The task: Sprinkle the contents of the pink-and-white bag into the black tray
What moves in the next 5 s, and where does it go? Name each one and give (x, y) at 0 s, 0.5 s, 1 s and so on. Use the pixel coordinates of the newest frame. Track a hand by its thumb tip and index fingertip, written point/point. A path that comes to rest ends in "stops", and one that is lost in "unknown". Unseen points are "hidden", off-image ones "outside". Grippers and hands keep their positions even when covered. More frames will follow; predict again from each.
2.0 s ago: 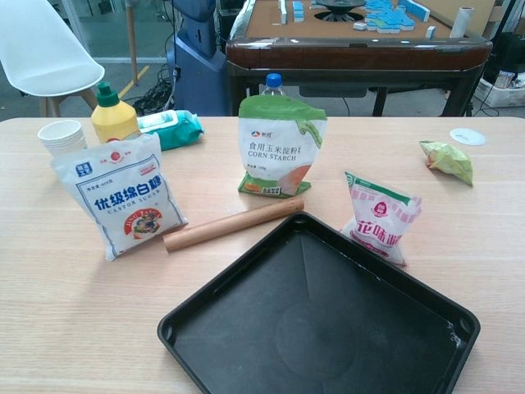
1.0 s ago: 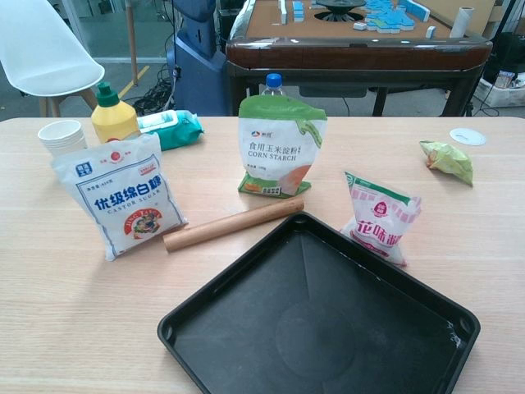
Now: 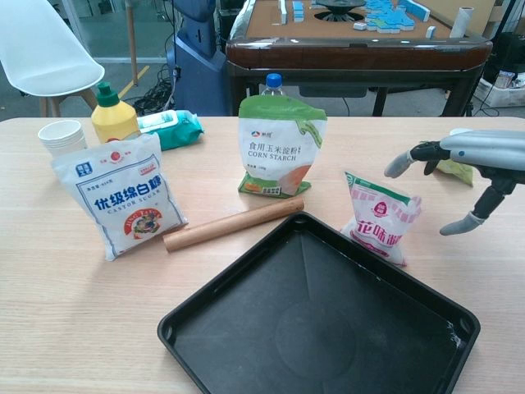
pink-and-white bag: (379, 220) (379, 220) (379, 220) (377, 220) (377, 220) (381, 218) (401, 203) (408, 224) (393, 234) (389, 237) (388, 238)
five-fingered robot hand: (441, 231)/(386, 174) (417, 235)/(361, 180) (399, 240)/(345, 186) (394, 243)/(343, 186) (387, 250)/(338, 193) (377, 221)/(366, 190) (392, 199)/(379, 174) (404, 228)/(394, 197) (413, 244)/(383, 201) (413, 254)/(379, 209) (410, 259)/(381, 218)

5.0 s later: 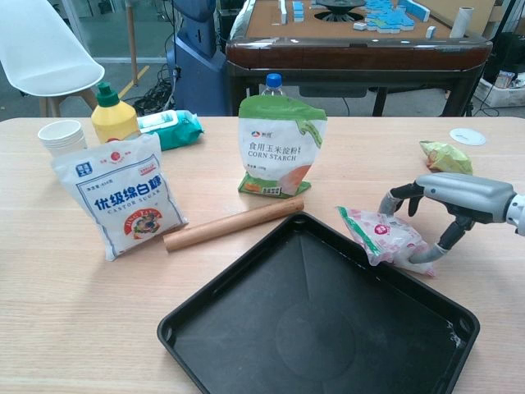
pink-and-white bag: (388, 238) (389, 227) (386, 210) (365, 216) (352, 215) (349, 222) (348, 209) (367, 196) (378, 199) (387, 209) (391, 228)
five-fingered robot hand: (410, 259)/(381, 218) (411, 245)/(390, 210) (413, 223)/(384, 189) (396, 219)/(364, 185) (386, 213)/(355, 183) (382, 215)/(351, 185) (379, 214)/(358, 179) (389, 217)/(377, 177) (396, 222)/(389, 182) (407, 231)/(396, 188) (410, 249)/(396, 206)

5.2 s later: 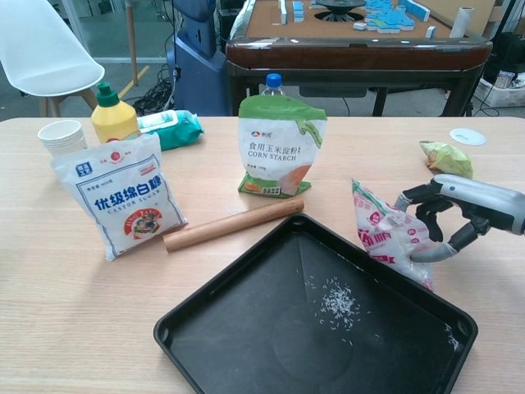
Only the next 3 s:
pink-and-white bag: (393, 236) (403, 246) (409, 252) (408, 254) (403, 253) stops
five-fingered robot hand: (411, 257)/(396, 213) (420, 267)/(405, 222) (428, 271)/(409, 225) (439, 258)/(413, 212) (465, 226)/(434, 182) (520, 171)/(495, 130) outside

